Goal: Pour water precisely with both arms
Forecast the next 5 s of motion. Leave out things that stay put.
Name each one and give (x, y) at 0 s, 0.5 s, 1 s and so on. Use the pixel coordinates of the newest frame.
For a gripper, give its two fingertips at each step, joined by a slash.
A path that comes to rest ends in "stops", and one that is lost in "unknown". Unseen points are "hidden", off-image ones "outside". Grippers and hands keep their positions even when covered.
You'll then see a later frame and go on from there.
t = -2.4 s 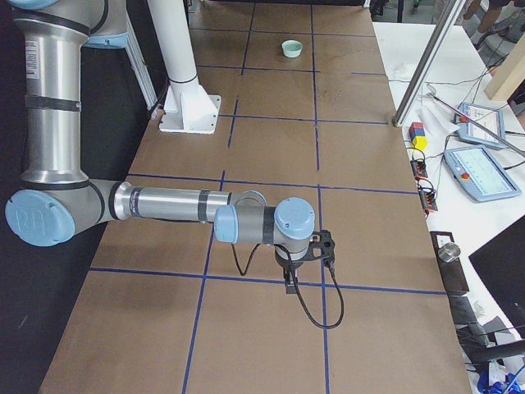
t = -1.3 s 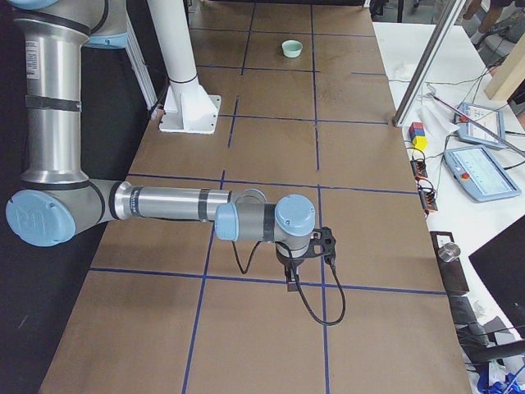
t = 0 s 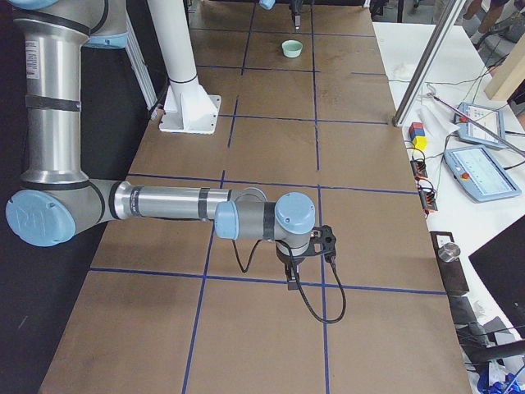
pale green bowl: (292, 48) (292, 48) (292, 48) (293, 49) (295, 54) (299, 61) (300, 74) (297, 95) (295, 102) (293, 108) (292, 112)
robot's left gripper: (295, 28)/(297, 34) (291, 38)/(293, 44) (291, 42)/(292, 47) (292, 46)/(292, 46) (290, 46)/(290, 47) (296, 50)/(296, 50) (299, 73)/(299, 73) (293, 94)/(293, 94) (290, 104)/(290, 105) stops

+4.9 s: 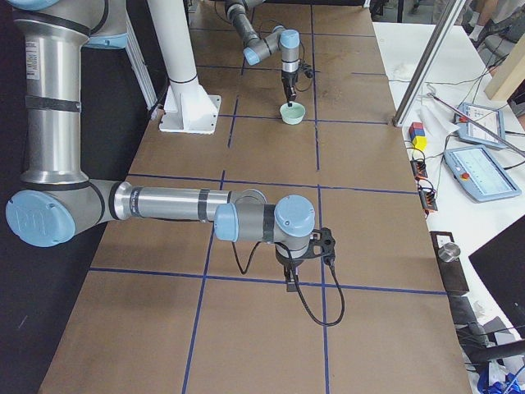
robot's left gripper: (290, 105)/(291, 108) (291, 96)/(295, 104) (294, 69)/(296, 78) (297, 50)/(296, 60) stops
robot's right gripper: (287, 255)/(290, 284) (290, 252)/(294, 281) (292, 238)/(297, 267) (295, 213)/(300, 241) (286, 178)/(289, 202) (277, 175)/(278, 197) (276, 188)/(277, 211) (277, 199)/(277, 220) (275, 213)/(273, 233) (282, 219)/(280, 238) (287, 219)/(285, 238)

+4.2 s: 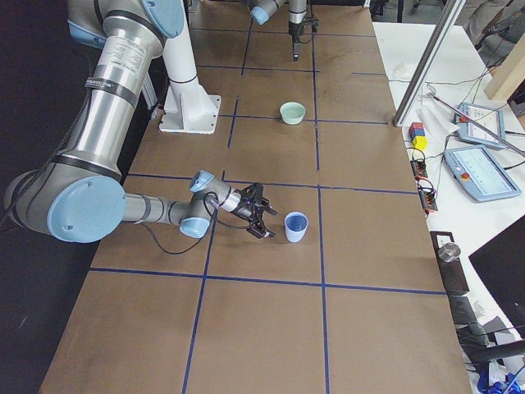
light blue cup: (296, 227) (296, 227) (296, 227) (297, 226) (298, 226) (299, 226) (299, 226) (299, 227) (300, 224) (304, 211) (307, 198)
robot's right gripper: (276, 216)/(274, 236) (285, 220)/(283, 239) (288, 219)/(285, 238) (291, 217)/(289, 236) (294, 221)/(292, 239) (300, 221)/(297, 240) (304, 216)/(301, 235) (305, 221)/(302, 240) (307, 222)/(304, 240) (308, 221)/(305, 237) (310, 204)/(309, 218)

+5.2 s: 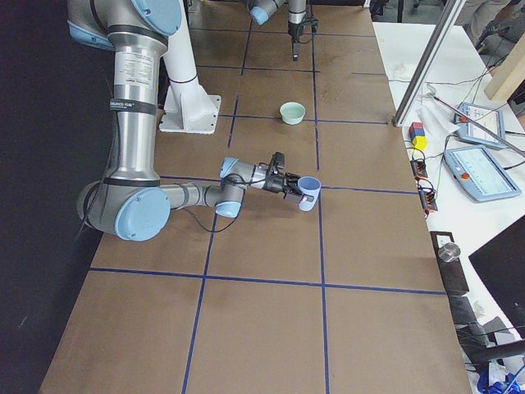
light blue cup: (308, 193) (309, 166) (310, 139) (310, 112) (307, 110) (303, 108) (301, 106) stops
robot's right gripper: (312, 189)/(314, 201) (317, 161)/(321, 170) (313, 138)/(318, 144) (311, 110)/(317, 113) (306, 104)/(312, 103) (302, 109)/(307, 106) (302, 108)/(307, 102) (301, 107)/(306, 98) stops

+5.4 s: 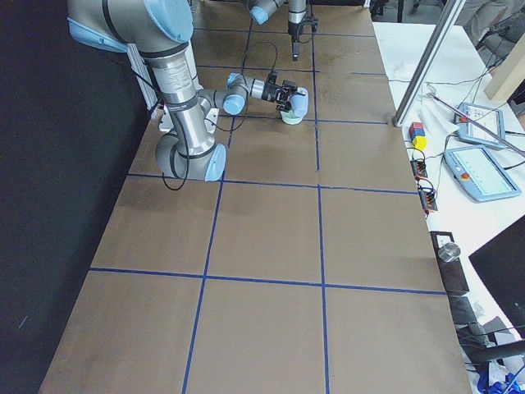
light blue cup: (299, 102) (299, 99) (298, 97) (297, 95) (296, 94) (302, 105) (306, 133) (306, 159) (305, 189) (304, 217) (303, 229)
robot's right gripper: (301, 109)/(306, 96) (301, 108)/(306, 95) (300, 103)/(305, 90) (298, 96)/(304, 90) (297, 92)/(303, 95) (304, 103)/(308, 111) (308, 129)/(311, 139) (309, 156)/(311, 167) (309, 182)/(309, 198) (309, 216)/(308, 234) (308, 225)/(307, 242)

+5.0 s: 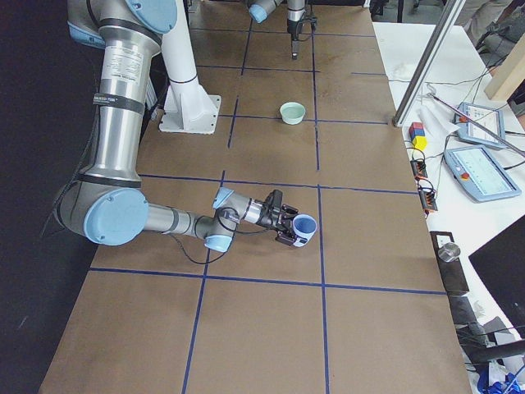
robot's right gripper: (308, 224)/(307, 241) (306, 221)/(305, 238) (306, 218)/(305, 235) (307, 217)/(305, 234) (306, 215)/(304, 235) (307, 214)/(305, 234) (309, 209)/(307, 230) (310, 200)/(308, 221) (316, 193)/(316, 214) (334, 204)/(336, 227) (338, 222)/(341, 246)

